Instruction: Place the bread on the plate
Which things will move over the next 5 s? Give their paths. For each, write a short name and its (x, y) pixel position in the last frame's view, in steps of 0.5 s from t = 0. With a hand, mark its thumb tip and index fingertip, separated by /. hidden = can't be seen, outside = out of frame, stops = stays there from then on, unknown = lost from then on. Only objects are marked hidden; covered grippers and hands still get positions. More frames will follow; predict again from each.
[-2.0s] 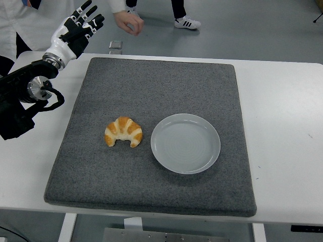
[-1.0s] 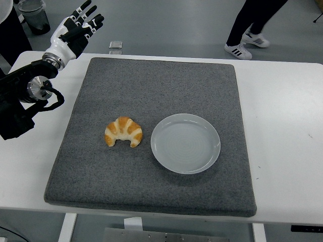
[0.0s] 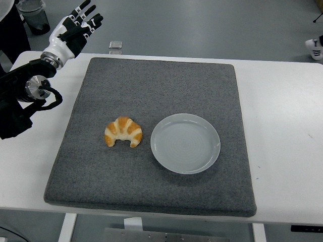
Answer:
croissant: (124, 131) (124, 131) (124, 131) (124, 131) (124, 131) (124, 131) (124, 131) (124, 131) (124, 131) (123, 133) (122, 125)
black and white robot hand: (102, 18)/(99, 14) (110, 11)/(103, 7) (121, 29)/(115, 13) (121, 82)/(138, 47) (116, 122)/(144, 82) (112, 137)/(140, 101) (117, 141)/(142, 107) (124, 144)/(148, 111) (127, 145)/(148, 114) (128, 141)/(142, 125) (128, 131)/(139, 120)

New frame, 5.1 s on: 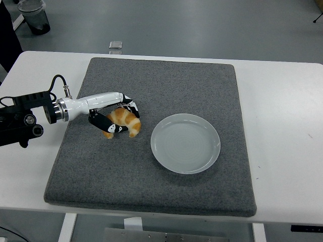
croissant: (122, 122) (98, 74) (97, 20) (128, 2) (176, 33) (189, 97) (189, 131) (187, 138) (187, 139) (185, 138) (186, 132)
black and white robot hand: (128, 129)/(139, 117) (105, 81)/(116, 68) (105, 29)/(117, 14) (137, 10)/(150, 1) (183, 43)/(199, 30) (193, 106)/(209, 98) (192, 138)/(208, 133) (190, 145)/(206, 140) (190, 145)/(205, 140) (188, 146)/(204, 138) (180, 148)/(214, 121)

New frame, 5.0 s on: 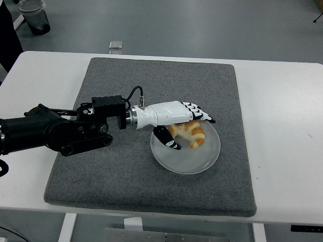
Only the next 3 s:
black and white robot hand: (180, 149)/(215, 122) (170, 138)/(203, 106) (177, 92)/(196, 44) (148, 20)/(137, 0) (115, 0)/(98, 0) (92, 0)/(81, 0) (86, 0)/(78, 0)

